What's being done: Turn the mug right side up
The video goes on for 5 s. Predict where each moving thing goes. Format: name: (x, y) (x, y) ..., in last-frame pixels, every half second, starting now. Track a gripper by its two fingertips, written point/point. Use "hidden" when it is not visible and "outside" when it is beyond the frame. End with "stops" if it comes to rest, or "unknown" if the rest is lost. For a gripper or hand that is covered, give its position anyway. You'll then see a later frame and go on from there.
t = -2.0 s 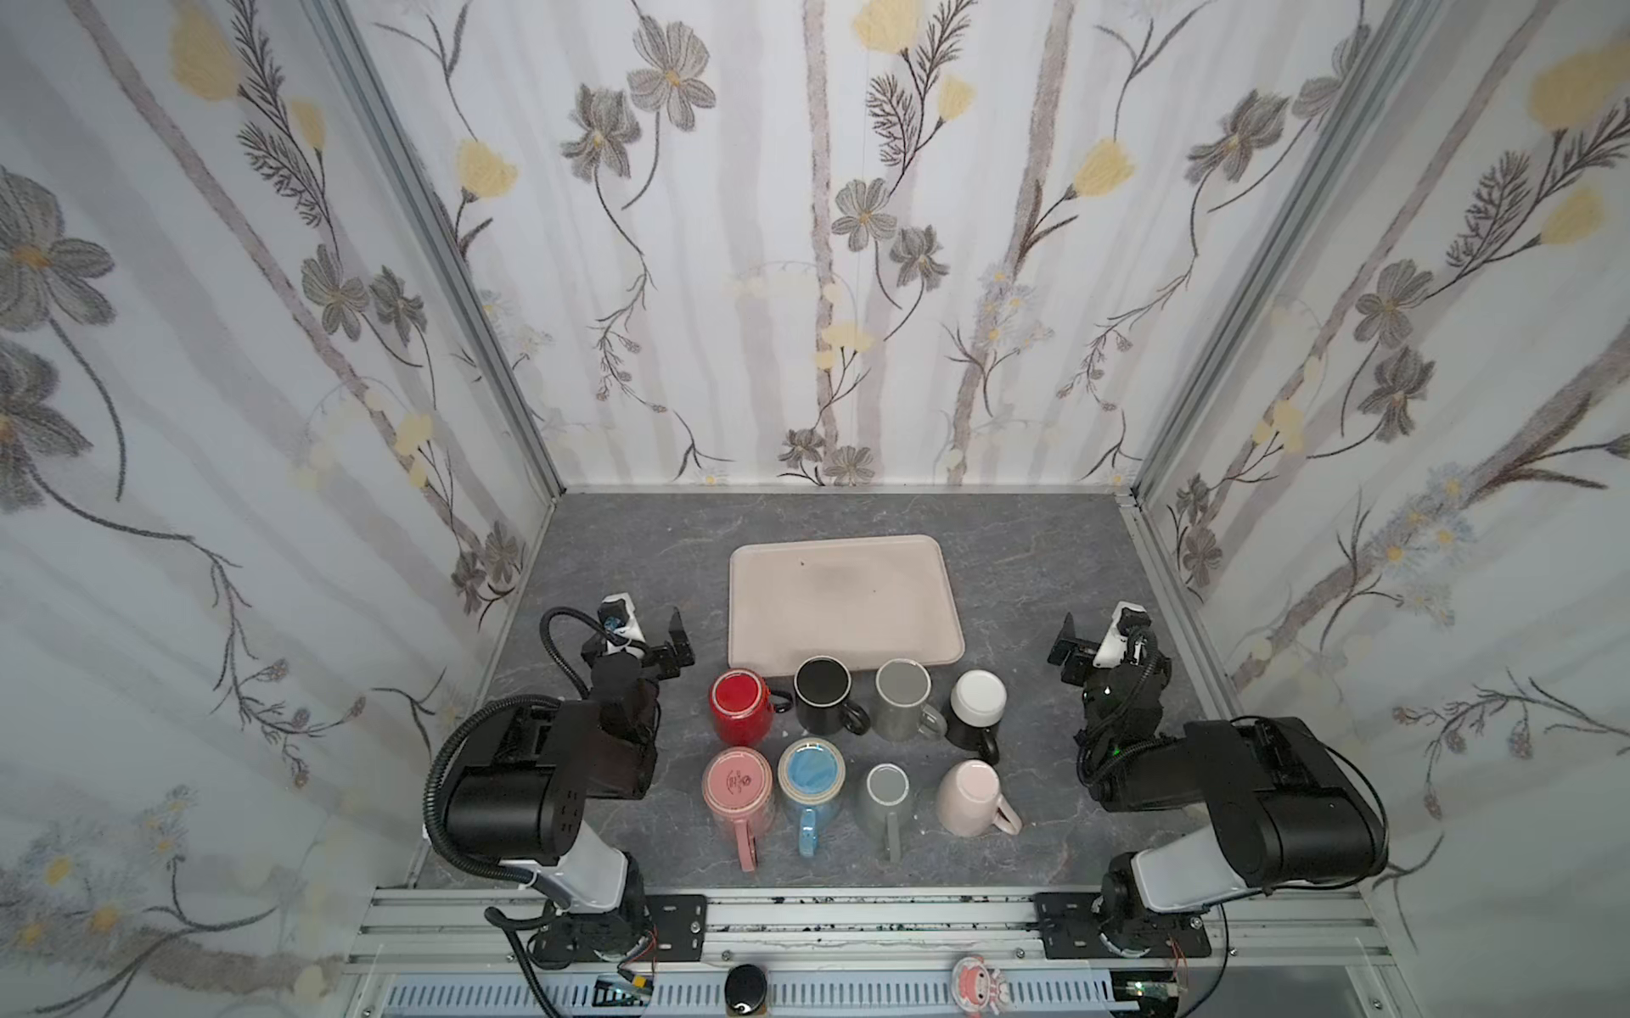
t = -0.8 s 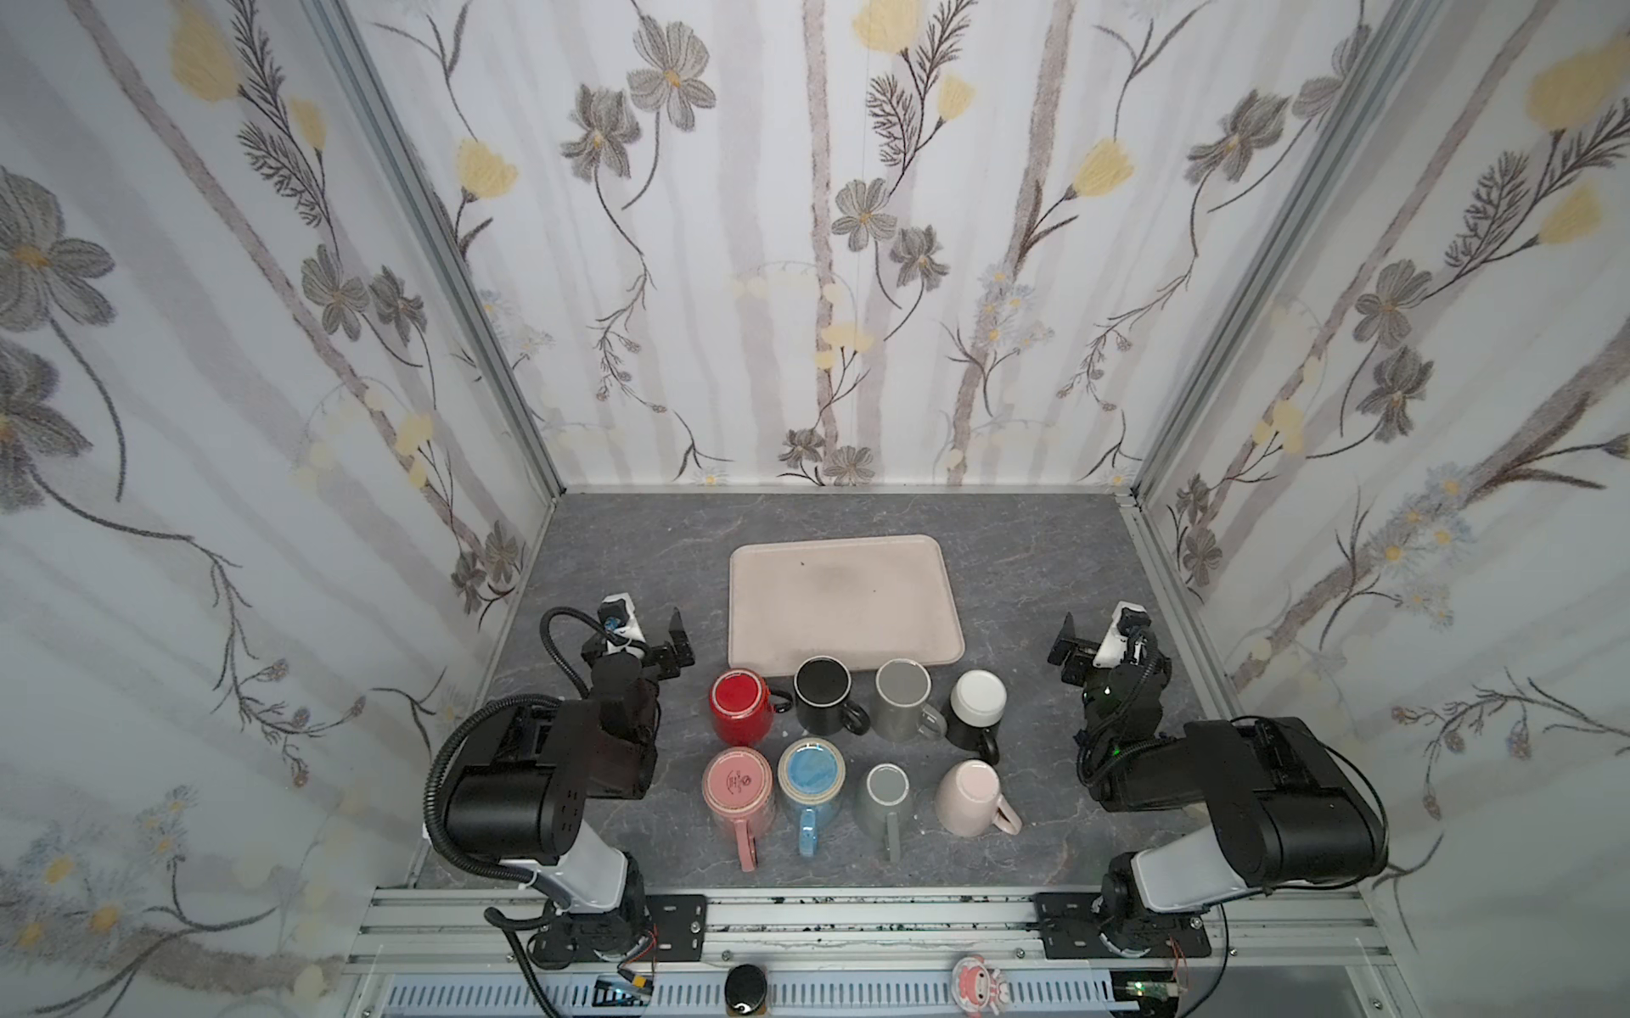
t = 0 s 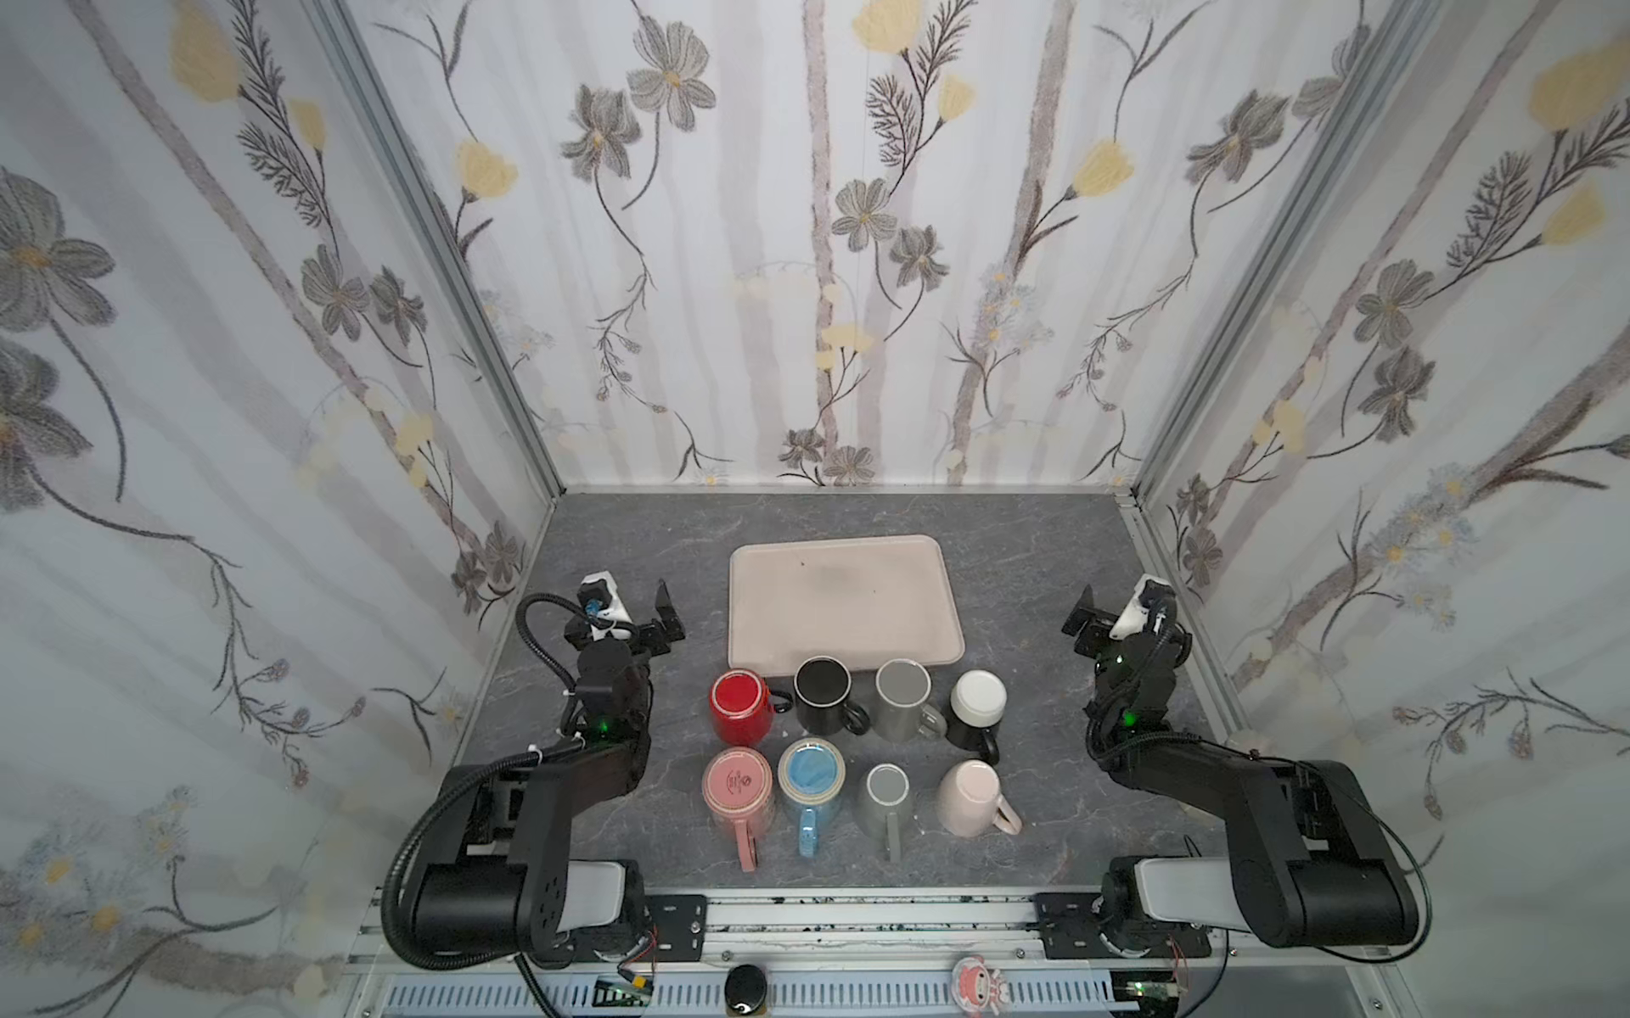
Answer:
pale pink mug: (970, 799) (970, 799) (970, 799) (969, 799) (968, 799) (947, 797) (940, 797) (940, 795) (941, 788) stops
left gripper: (601, 583)/(662, 578) (573, 568)/(611, 598) (643, 559)/(660, 602) (675, 568)/(685, 613) (698, 580)/(704, 626) (705, 583)/(710, 629) (710, 585)/(713, 631) (715, 587)/(717, 631) stops
right gripper: (1088, 585)/(1144, 593) (1062, 626)/(1088, 593) (1013, 719)/(1007, 678) (987, 768)/(988, 731) (967, 804)/(984, 777) (942, 812)/(967, 786) (954, 816)/(969, 797) (956, 815)/(966, 801) (952, 809)/(962, 798) stops

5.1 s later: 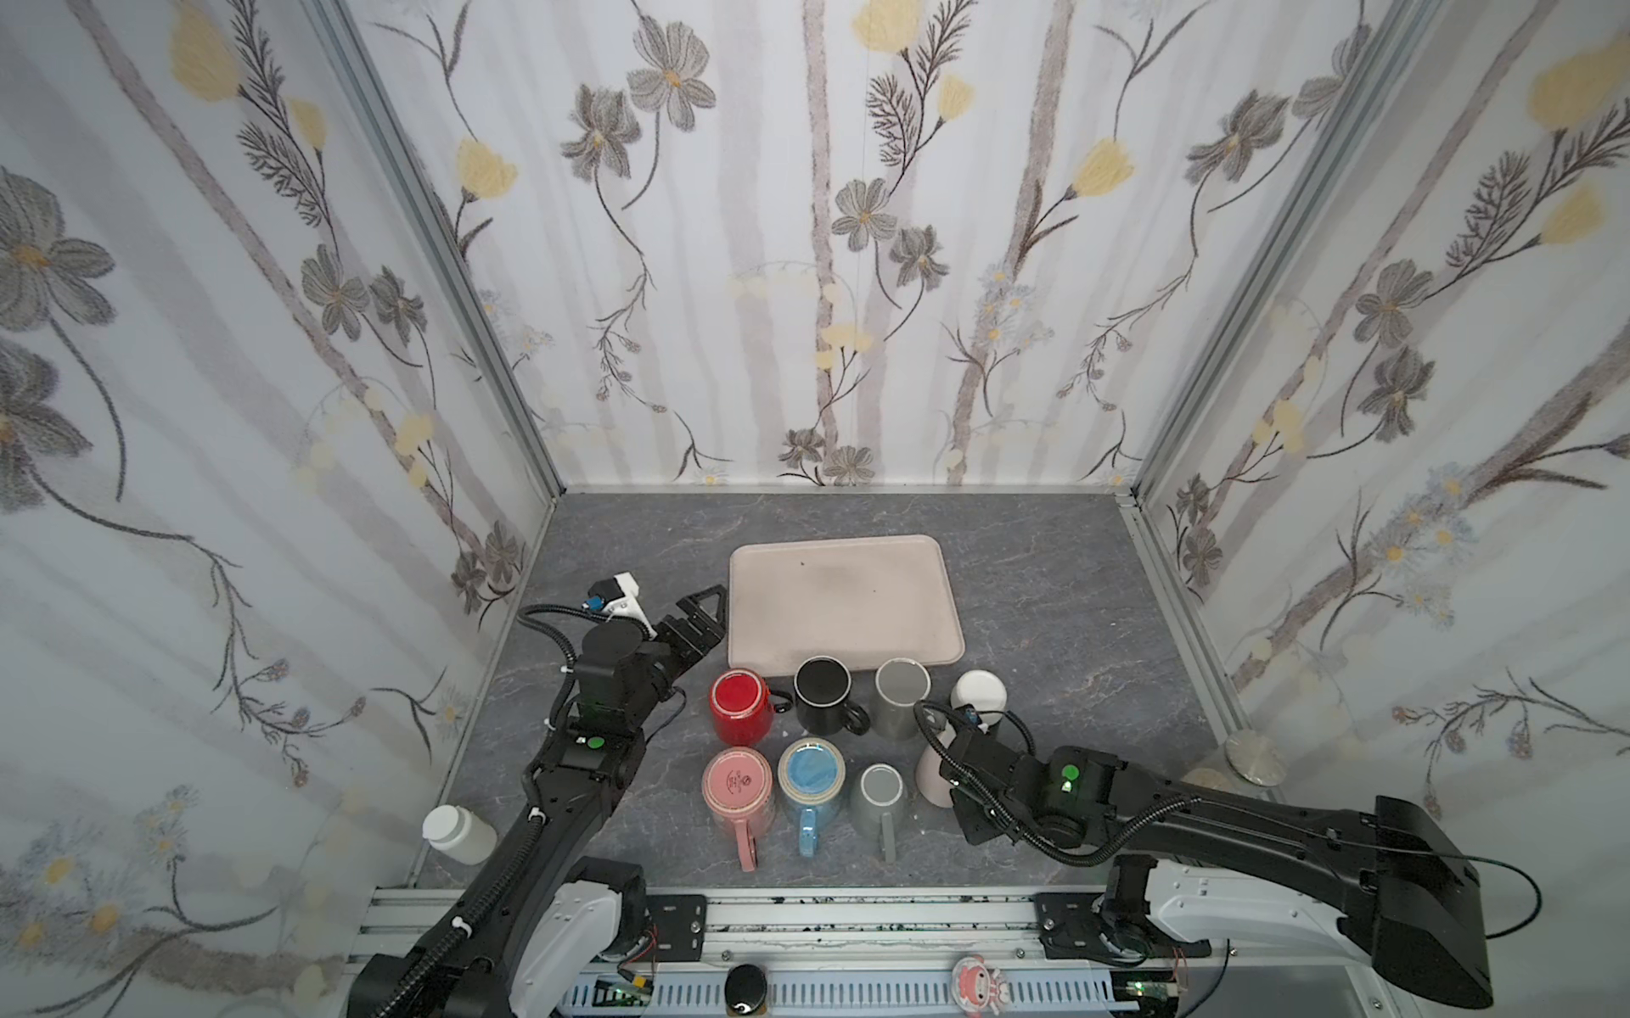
pale pink mug: (945, 776) (953, 733) (916, 563) (847, 475) (829, 484) (819, 483) (804, 481) (788, 479) (767, 556) (751, 549) (750, 545)
left gripper: (723, 585)/(723, 631) (723, 565)/(721, 616) (747, 548)/(738, 593) (780, 546)/(776, 559) (786, 532)/(783, 544) (788, 530)/(785, 540) (781, 518)/(778, 532) (773, 506)/(771, 523) (762, 568)/(776, 574) (749, 567)/(764, 569) (746, 565)/(766, 568)
right gripper: (953, 799)/(963, 789) (965, 774)/(975, 763) (910, 611)/(918, 598) (838, 532)/(844, 519) (817, 543)/(813, 527) (818, 545)/(813, 528) (848, 548)/(851, 532) (878, 552)/(889, 536) (911, 583)/(940, 569) (937, 595)/(970, 585) (950, 599)/(987, 591)

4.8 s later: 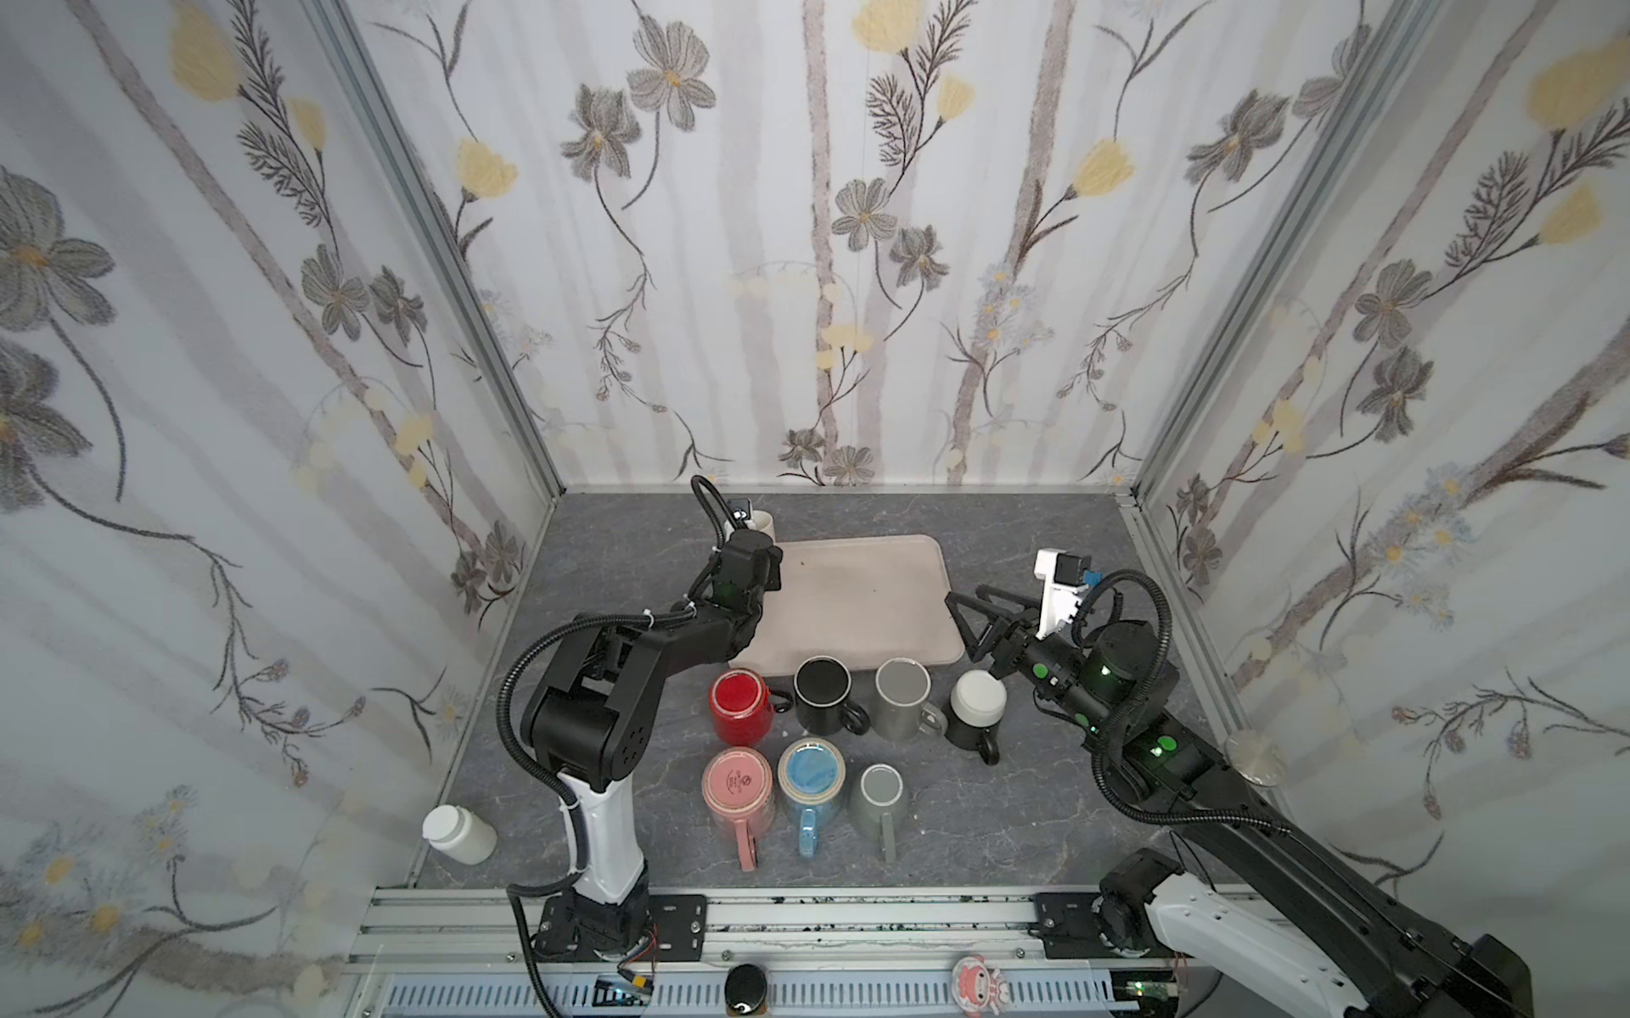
tall light grey mug: (881, 799) (881, 799) (881, 799) (881, 799) (881, 799) (886, 804) (889, 797) (883, 788) (882, 785) (889, 745) (900, 697)
left gripper: (749, 565)/(764, 568) (741, 565)/(769, 568) (744, 564)/(762, 585) (746, 563)/(756, 603) (749, 562)/(749, 621) (751, 574)/(751, 631) stops
right gripper: (948, 598)/(981, 588) (953, 601)/(996, 596) (930, 682)/(969, 670) (907, 763)/(943, 745) (884, 845)/(917, 819) (889, 857)/(907, 836) (894, 850)/(907, 837) (888, 839)/(901, 829) (884, 835)/(897, 825) (896, 791)/(908, 780) (911, 736)/(922, 724)

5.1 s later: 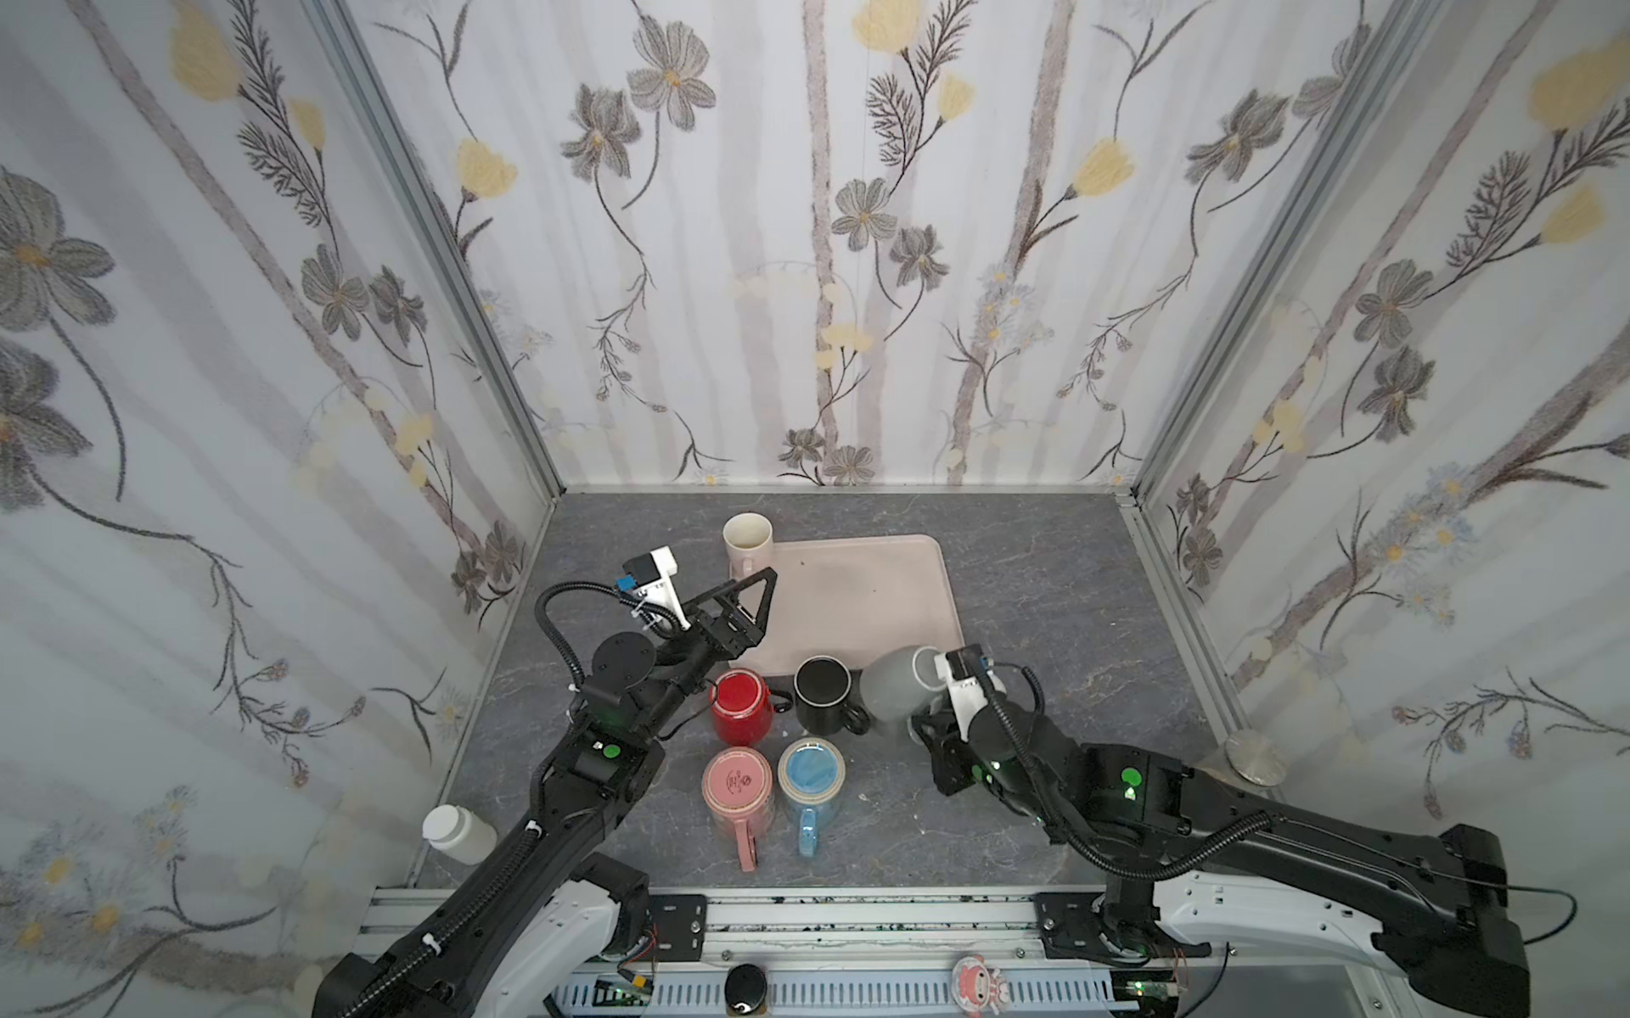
tall light grey mug: (902, 687) (889, 501) (838, 496) (828, 495) (822, 490) (818, 494) (818, 509) hidden hidden hidden hidden
left gripper: (774, 570)/(762, 634) (797, 555)/(772, 621) (807, 542)/(792, 568) (812, 541)/(802, 558) (808, 535)/(802, 548) (806, 535)/(808, 545) (812, 545)/(826, 550) (809, 549)/(826, 554) (803, 556)/(825, 562) (800, 558)/(824, 572) (801, 560)/(815, 590)
right gripper: (914, 725)/(925, 713) (881, 547)/(891, 534) (830, 547)/(835, 537) (821, 548)/(824, 536) (832, 548)/(834, 531) (879, 559)/(895, 545) (938, 588)/(974, 583) (981, 602)/(1021, 601) (995, 602)/(1038, 605) (990, 621)/(1033, 621) (982, 672)/(1017, 667)

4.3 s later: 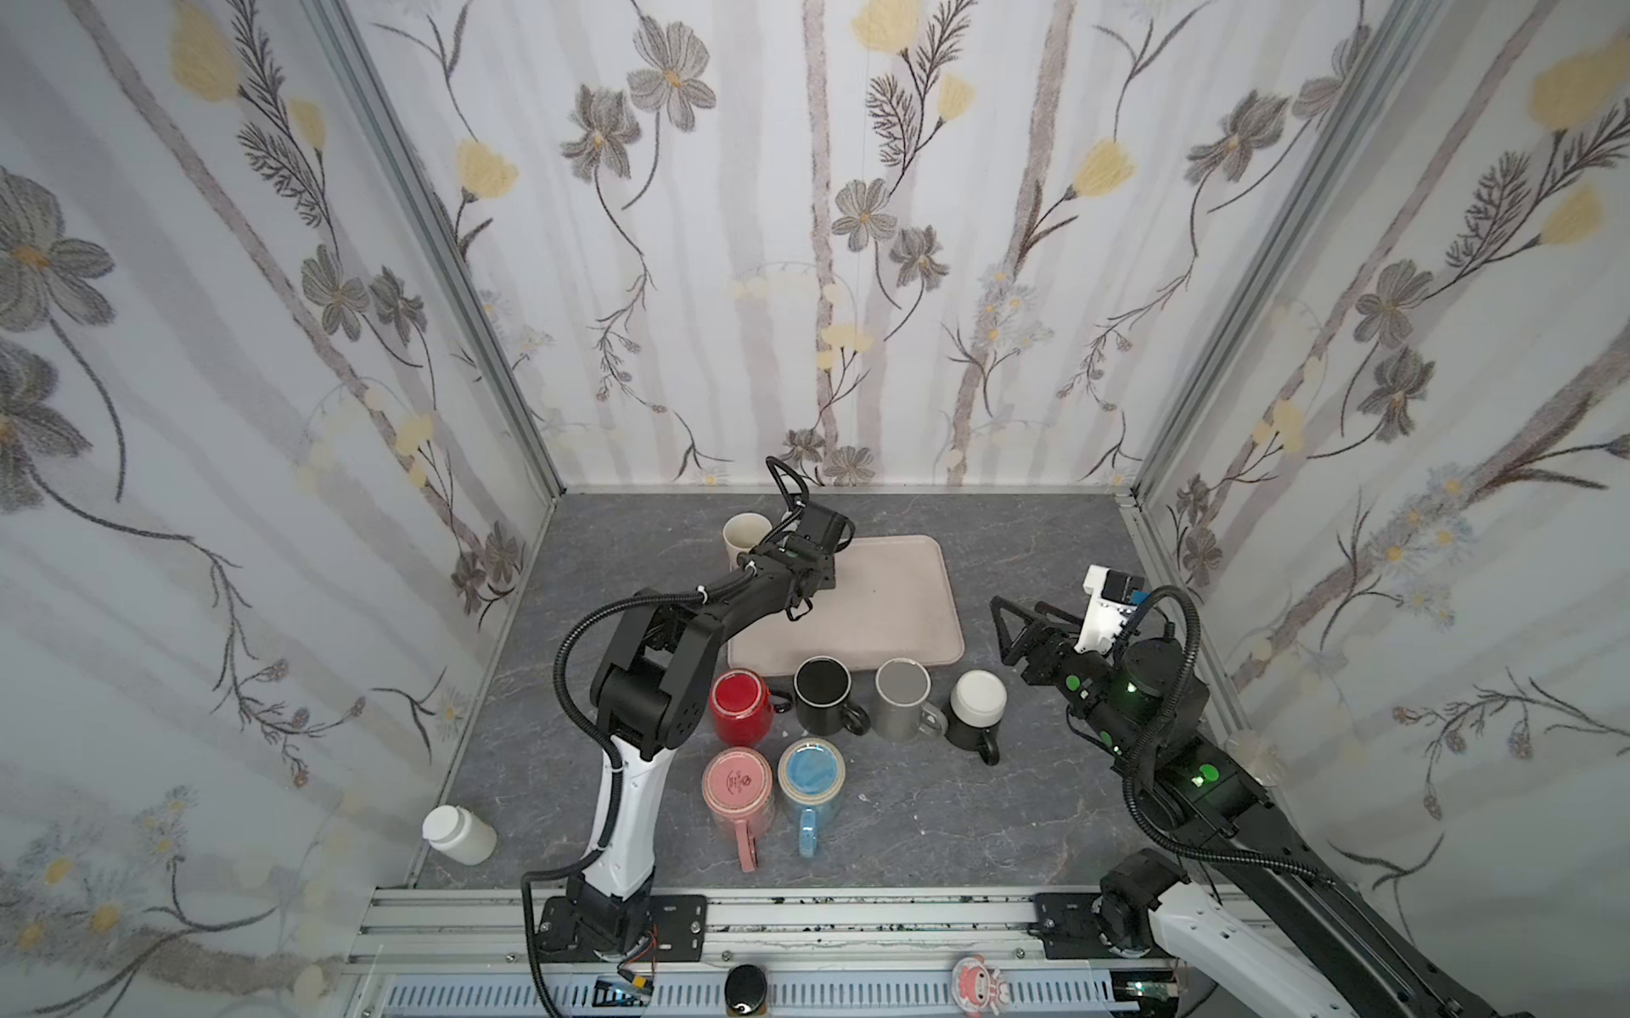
black and white mug: (975, 710) (975, 710) (975, 710) (976, 710) (983, 705) (985, 646) (929, 523) (873, 476) (845, 485) (835, 486) (868, 466)
left gripper: (800, 557)/(828, 565) (801, 559)/(819, 583) (802, 561)/(810, 601) (801, 564)/(801, 618) (798, 570)/(798, 625) (808, 566)/(802, 620) (816, 555)/(801, 609) (810, 540)/(792, 592) (809, 530)/(796, 567) (812, 532)/(807, 545) (843, 504)/(838, 522)
right gripper: (993, 601)/(1039, 603) (985, 652)/(1024, 649) (977, 702)/(1008, 694) (971, 744)/(995, 732) (980, 746)/(994, 736) (976, 689)/(989, 678) (919, 571)/(930, 558) (869, 533)/(876, 520) (845, 543)/(849, 530) (835, 545)/(835, 532) (917, 550)/(937, 532)

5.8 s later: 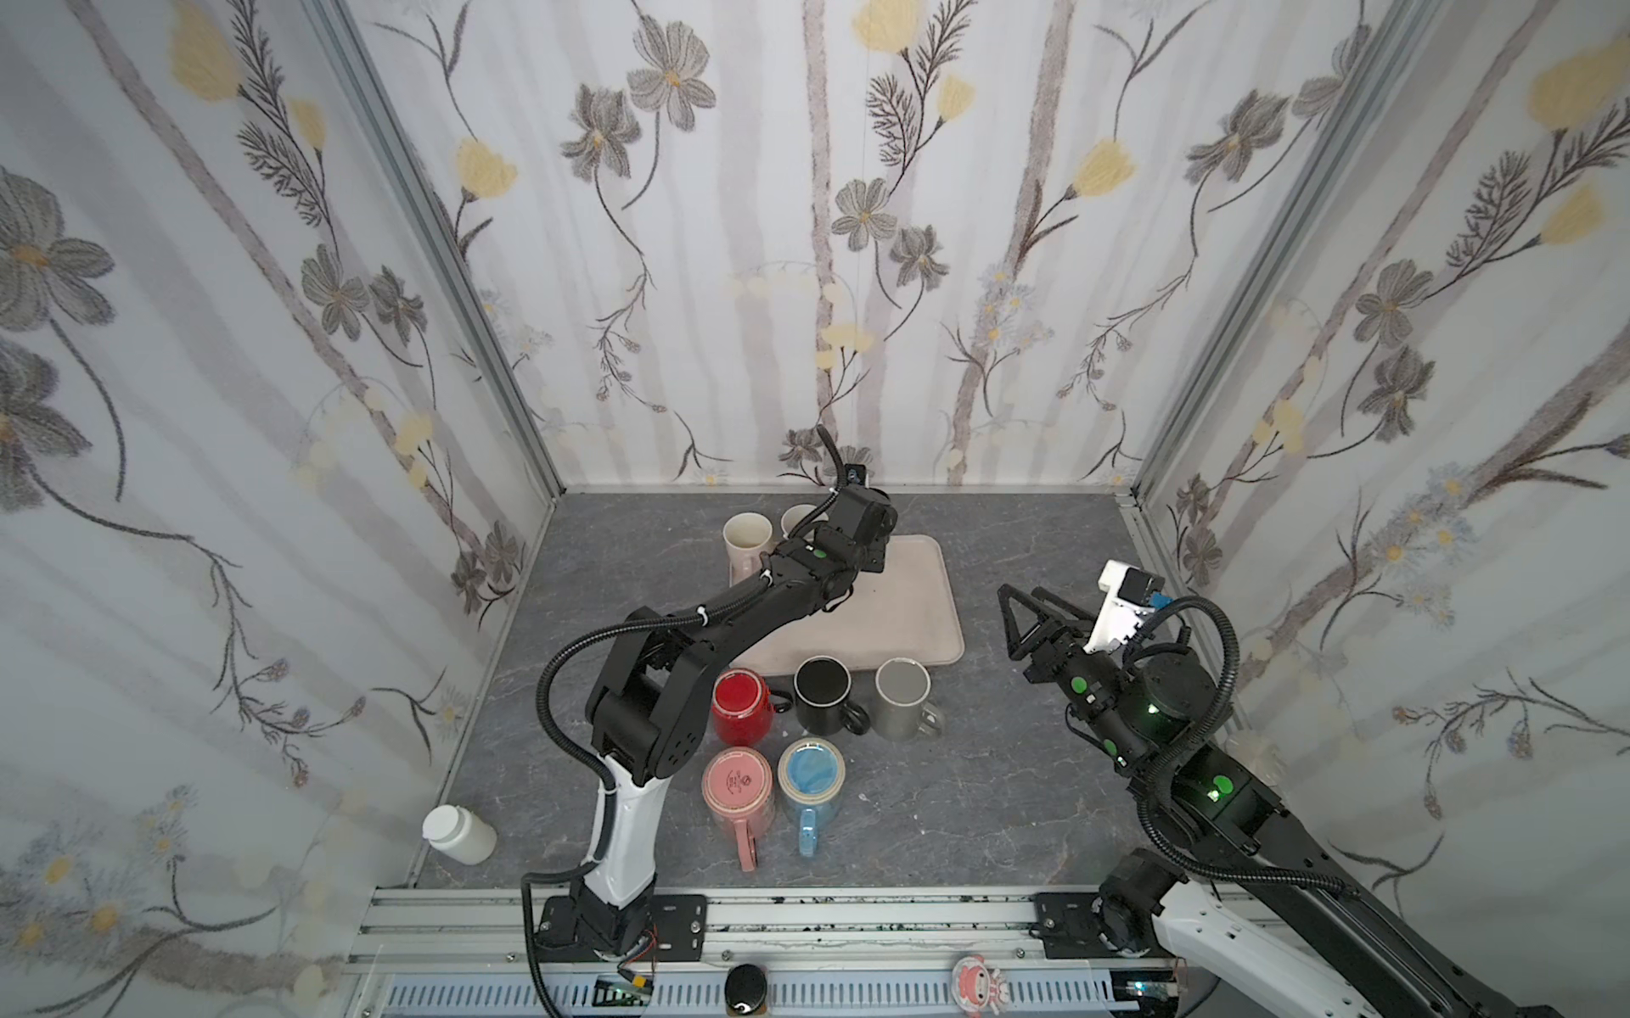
left gripper: (866, 542)/(881, 545) (856, 560)/(871, 562) (851, 560)/(876, 565) (850, 545)/(870, 567) (849, 531)/(863, 569) (843, 524)/(852, 576) (816, 550)/(820, 606) (806, 565)/(807, 622) (809, 571)/(808, 628) stops
right gripper: (1001, 588)/(1039, 588) (1016, 590)/(1054, 593) (1021, 590)/(1059, 596) (1000, 630)/(1018, 616) (979, 670)/(976, 637) (956, 706)/(941, 661) (921, 723)/(935, 694) (907, 729)/(929, 710) (907, 728)/(924, 713) (909, 728)/(922, 715) (925, 733)/(937, 720)

